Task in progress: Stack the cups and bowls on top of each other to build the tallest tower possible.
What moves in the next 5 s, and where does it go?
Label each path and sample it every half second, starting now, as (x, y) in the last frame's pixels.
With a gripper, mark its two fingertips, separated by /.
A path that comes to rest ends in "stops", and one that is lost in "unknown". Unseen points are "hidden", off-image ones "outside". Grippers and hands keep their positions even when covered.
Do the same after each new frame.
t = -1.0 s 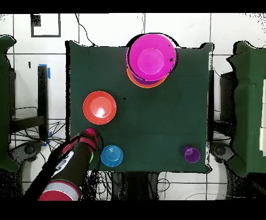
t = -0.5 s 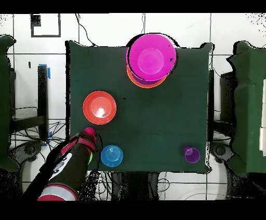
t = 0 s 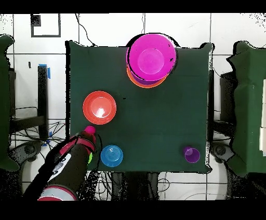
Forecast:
pink cup: (86, 134) (85, 131) (83, 125) (81, 117) (81, 110) hidden hidden hidden hidden (62, 48) (75, 38)
gripper: (93, 135)/(93, 135) (92, 133)/(92, 133) (89, 125)/(89, 125) (88, 117)/(88, 117) (87, 111)/(87, 111) (82, 107)/(82, 107) (68, 92)/(68, 92) (58, 75)/(58, 75) (61, 52)/(61, 52) (76, 38)/(76, 38) (85, 30)/(85, 30)

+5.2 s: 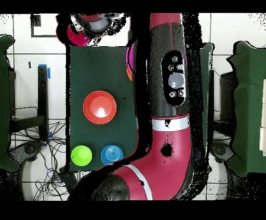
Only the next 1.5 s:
pink cup: (79, 34) (88, 30) (98, 26) (105, 24)
gripper: (89, 28)/(89, 28) (96, 23)/(96, 23) (106, 20)/(106, 20) (114, 16)/(114, 16)

